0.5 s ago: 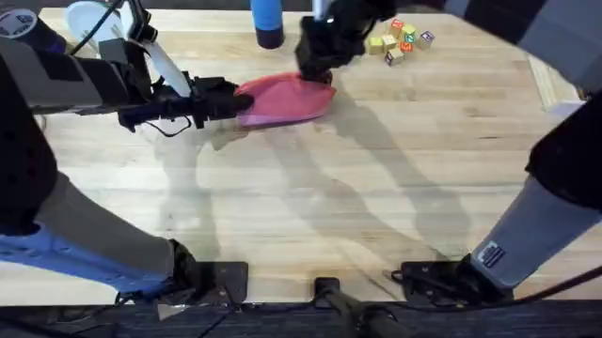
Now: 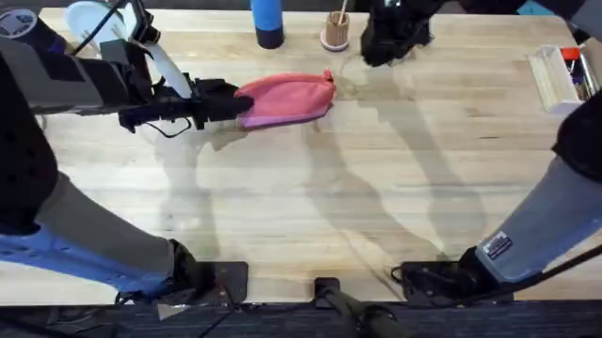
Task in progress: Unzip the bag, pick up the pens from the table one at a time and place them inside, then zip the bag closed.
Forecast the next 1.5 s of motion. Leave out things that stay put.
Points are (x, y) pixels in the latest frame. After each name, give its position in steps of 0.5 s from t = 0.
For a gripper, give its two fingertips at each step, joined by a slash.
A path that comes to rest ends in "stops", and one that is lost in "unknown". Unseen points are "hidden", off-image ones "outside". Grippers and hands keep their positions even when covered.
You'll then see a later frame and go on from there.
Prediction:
robot's left gripper: (250, 97)/(250, 97) (250, 98)/(250, 98) (250, 98)/(250, 98) (242, 87)/(257, 109)
robot's right gripper: (371, 60)/(371, 60) (379, 74)/(379, 74) (358, 75)/(399, 70) (354, 51)/(402, 40)

